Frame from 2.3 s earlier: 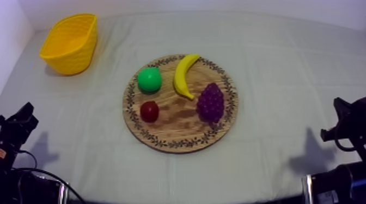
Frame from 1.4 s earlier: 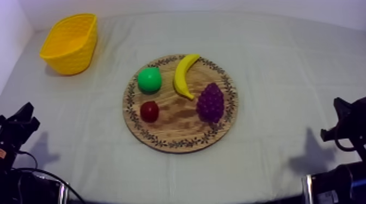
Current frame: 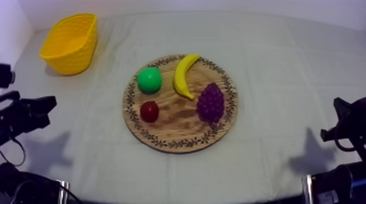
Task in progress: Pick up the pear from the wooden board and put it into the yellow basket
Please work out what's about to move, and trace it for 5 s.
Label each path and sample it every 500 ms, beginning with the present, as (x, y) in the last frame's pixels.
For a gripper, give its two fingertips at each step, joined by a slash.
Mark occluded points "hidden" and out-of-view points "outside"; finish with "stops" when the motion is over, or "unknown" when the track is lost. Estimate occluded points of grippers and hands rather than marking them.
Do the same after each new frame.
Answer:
green pear: (149, 80) (149, 80) (149, 80) (149, 80) (149, 80) (149, 80) (149, 80) (149, 80) (147, 81) (146, 74) (137, 45)
robot's left gripper: (56, 103)/(56, 103) (70, 98)/(70, 98) (93, 69)/(93, 69) (121, 57)/(121, 57) (123, 56)/(140, 59) (117, 58)/(155, 64) (127, 75)/(161, 82) (131, 81)/(164, 89) (136, 84)/(157, 90) (136, 78)/(158, 84) (127, 51)/(152, 56)

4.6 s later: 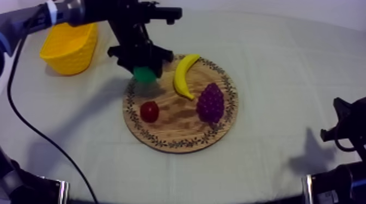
green pear: (145, 72) (135, 38) (102, 8) (65, 3) (47, 4) (52, 18) (58, 28) (65, 37) (74, 42) (79, 46) (79, 46)
robot's left gripper: (135, 74)/(157, 80) (124, 43)/(149, 48) (92, 16)/(116, 18) (55, 11)/(76, 9) (38, 10)/(57, 6) (47, 27)/(65, 25) (54, 38)/(71, 36) (59, 44)/(77, 41) (56, 46)/(83, 43) (51, 41)/(77, 37) (48, 32)/(68, 29)

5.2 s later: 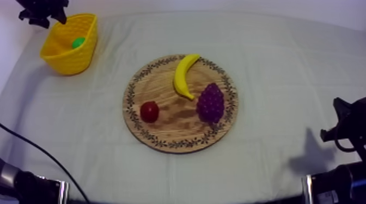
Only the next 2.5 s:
robot's left gripper: (47, 30)/(66, 27) (46, 28)/(52, 27) (36, 39)/(37, 39) (35, 63)/(35, 63) (31, 96)/(31, 96) (39, 112)/(39, 112)

